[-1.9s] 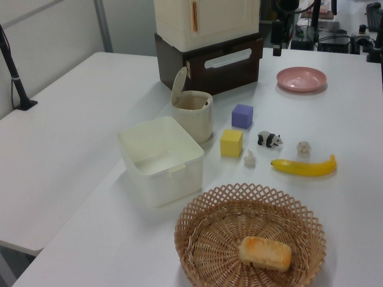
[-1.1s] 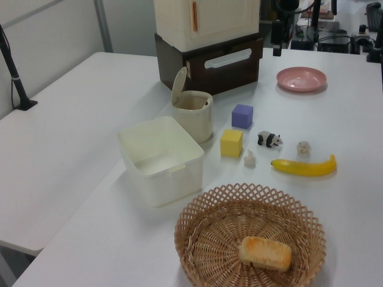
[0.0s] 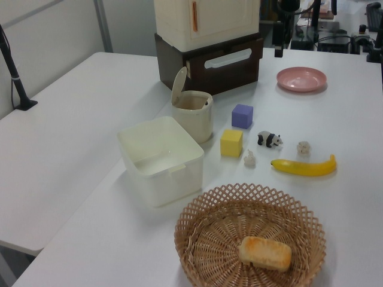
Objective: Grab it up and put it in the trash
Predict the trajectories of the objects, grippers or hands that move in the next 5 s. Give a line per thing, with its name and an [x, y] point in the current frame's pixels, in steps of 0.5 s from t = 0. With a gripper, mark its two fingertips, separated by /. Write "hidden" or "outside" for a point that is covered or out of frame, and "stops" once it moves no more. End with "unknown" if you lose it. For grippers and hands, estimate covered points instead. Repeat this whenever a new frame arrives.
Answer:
gripper: [286, 44]/[279, 57] [286, 44]/[279, 57] [286, 44]/[279, 57] [286, 44]/[279, 57] [284, 49]/[278, 61] [282, 56]/[276, 70] [279, 68]/[273, 83] [265, 99]/[260, 115] [258, 119]/[252, 136] [254, 140]/[248, 157] [252, 152]/[247, 169]

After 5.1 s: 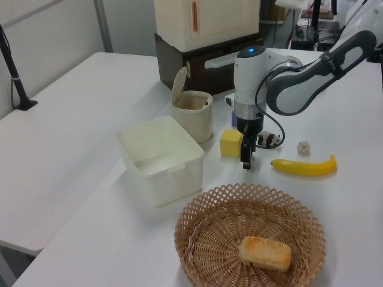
white crumpled paper ball: [250, 159] [250, 160] [250, 149] [253, 125] [247, 104] [226, 91] [208, 91] [199, 93] hidden hidden hidden
gripper: [252, 152]/[247, 169] [250, 160]/[248, 167] [249, 161]/[248, 165] [250, 140]/[249, 143] [248, 103]/[247, 106] [227, 90]/[225, 92] [205, 92]/[203, 94] [198, 92]/[196, 94] [201, 86]/[193, 95] [202, 86]/[194, 95] [232, 75]/[223, 87]

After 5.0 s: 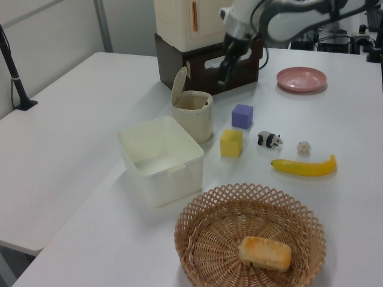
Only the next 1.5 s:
gripper: [228, 77]/[220, 88] [278, 54]/[269, 69] [292, 49]/[283, 64] [293, 47]/[283, 60]

